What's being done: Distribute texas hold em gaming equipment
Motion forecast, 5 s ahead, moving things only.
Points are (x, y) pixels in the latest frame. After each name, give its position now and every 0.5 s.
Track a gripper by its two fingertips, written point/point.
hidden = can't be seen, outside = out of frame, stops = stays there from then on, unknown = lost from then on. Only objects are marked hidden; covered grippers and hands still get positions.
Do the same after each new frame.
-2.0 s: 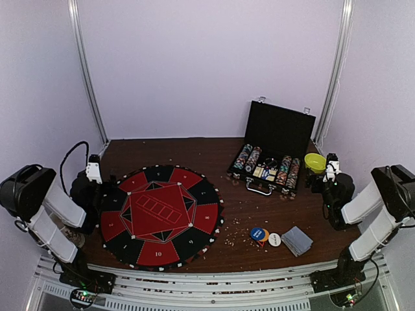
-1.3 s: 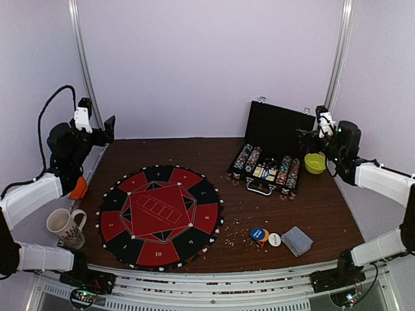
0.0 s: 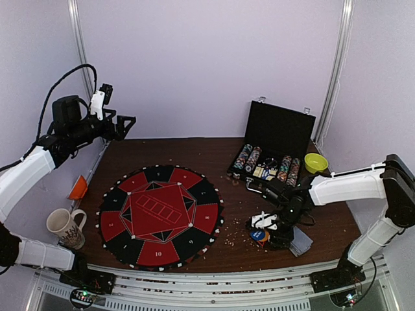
white dealer button: hidden hidden hidden (228, 159) (219, 154) (210, 150) (208, 151) (183, 165) (181, 170) stops
left gripper: (120, 117)/(136, 118) (120, 118)/(136, 119) (120, 121)/(136, 122) (151, 141)/(165, 155) (185, 151)/(196, 164) (203, 151)/(210, 157) (205, 151)/(207, 153) (180, 162)/(181, 165) (178, 167)/(179, 170) (176, 160)/(180, 165) (187, 164)/(190, 170)
right gripper: (272, 247)/(278, 236) (271, 246)/(276, 236) (267, 238)/(271, 231) (236, 186)/(236, 180) (215, 157)/(213, 149) (209, 153)/(206, 141) (211, 155)/(204, 137) (233, 149)/(227, 131) (236, 152)/(230, 134) (239, 169)/(233, 154) (250, 201)/(244, 190)

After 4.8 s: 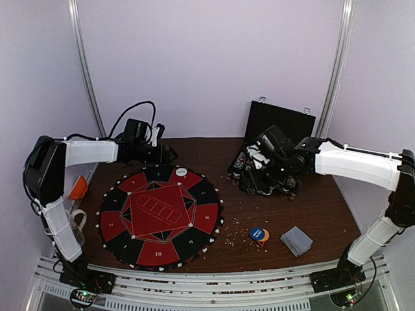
blue small blind button: (257, 233) (257, 233) (257, 233) (257, 233) (257, 234) (256, 235) (256, 237) (255, 237) (249, 231) (224, 222) hidden
left gripper: (174, 151)/(178, 156) (203, 182)/(206, 187) (233, 213)/(235, 218) (251, 230)/(251, 236) (253, 231)/(252, 237) (252, 233)/(251, 238) (252, 234)/(251, 238) (251, 235)/(250, 237) (245, 229)/(244, 232) (220, 221)/(219, 223) (214, 219)/(213, 222)
right gripper: (246, 194)/(240, 181) (254, 210)/(249, 201) (262, 227)/(257, 220) (266, 237)/(261, 231) (263, 238)/(259, 232) (263, 236)/(258, 231) (266, 236)/(259, 231) (267, 235)/(259, 228) (266, 223)/(259, 217) (265, 216)/(258, 210) (264, 219)/(258, 213)

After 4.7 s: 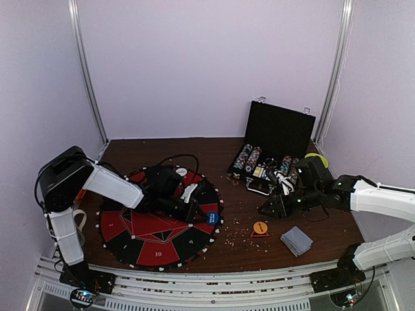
orange big blind button: (260, 227) (260, 227) (260, 227) (260, 227) (260, 227) (259, 227) (224, 238) (170, 256) (163, 266) (163, 260) (164, 259)
left gripper: (208, 218)/(207, 220) (218, 219)/(216, 223) (228, 221)/(225, 225) (238, 223)/(233, 228) (247, 227)/(241, 232) (256, 230)/(250, 236) (224, 205)/(215, 215) (176, 167)/(163, 184) (174, 167)/(160, 187) (174, 167)/(160, 189) (174, 167)/(160, 190)
right gripper: (265, 216)/(257, 210) (264, 221)/(259, 215) (264, 226)/(260, 221) (264, 230)/(261, 225) (264, 228)/(261, 224) (264, 227)/(261, 224) (228, 237)/(225, 234) (174, 254)/(170, 251) (166, 263)/(163, 260) (168, 258)/(164, 255) (176, 252)/(168, 247)

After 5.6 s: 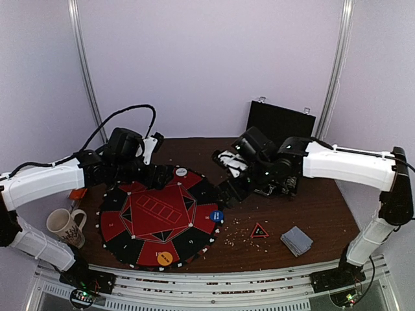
left gripper: (174, 167)/(161, 189) (173, 157)/(163, 173) (172, 149)/(163, 158) (174, 152)/(165, 161) (175, 152)/(166, 160) (178, 155)/(169, 163) (179, 155)/(170, 164) (179, 155)/(170, 164) (178, 157)/(169, 165) (177, 158)/(168, 167) (178, 156)/(167, 163)
right gripper: (230, 207)/(217, 198) (257, 183)/(247, 176) (254, 165)/(245, 158) (251, 167)/(244, 160) (250, 169)/(243, 163) (250, 171)/(243, 165) (250, 171)/(243, 165) (248, 172)/(245, 165) (248, 172)/(247, 165) (248, 170)/(248, 164) (247, 163)/(249, 158)

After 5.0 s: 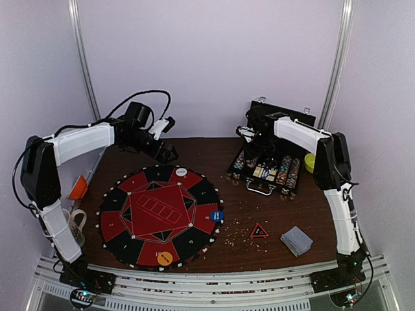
small stack of poker chips: (248, 161) (244, 150) (231, 157) (214, 176) (213, 173) (214, 173) hidden hidden hidden hidden (212, 200)
left gripper: (178, 155)/(167, 163) (190, 163)/(171, 171) (212, 177)/(189, 186) (220, 181)/(203, 190) (221, 177)/(205, 184) (219, 176)/(209, 181) (218, 186)/(211, 191) (217, 199)/(210, 204) (217, 200)/(209, 205) (220, 203)/(207, 208) (220, 192)/(203, 198)
right gripper: (247, 163)/(249, 157) (242, 151)/(245, 146) (230, 158)/(231, 153) (214, 178)/(212, 173) (214, 175)/(212, 170) (215, 175)/(212, 169) (230, 175)/(223, 167) (248, 173)/(241, 164) (259, 170)/(251, 161) (257, 168)/(249, 159) (253, 156)/(245, 146)

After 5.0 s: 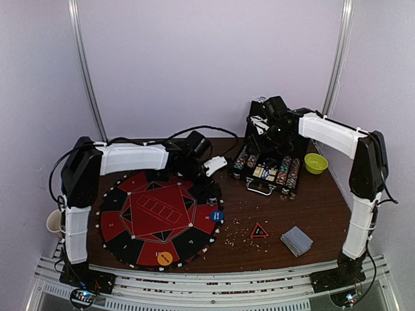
left gripper: (221, 194)/(204, 201) (206, 169)/(188, 176) (198, 167)/(180, 172) (197, 166)/(180, 172) (197, 166)/(180, 172) (198, 167)/(180, 173) (198, 168)/(180, 173) (198, 168)/(180, 173) (198, 169)/(180, 174) stops
right gripper: (254, 155)/(246, 145) (243, 167)/(234, 158) (240, 170)/(233, 161) stops

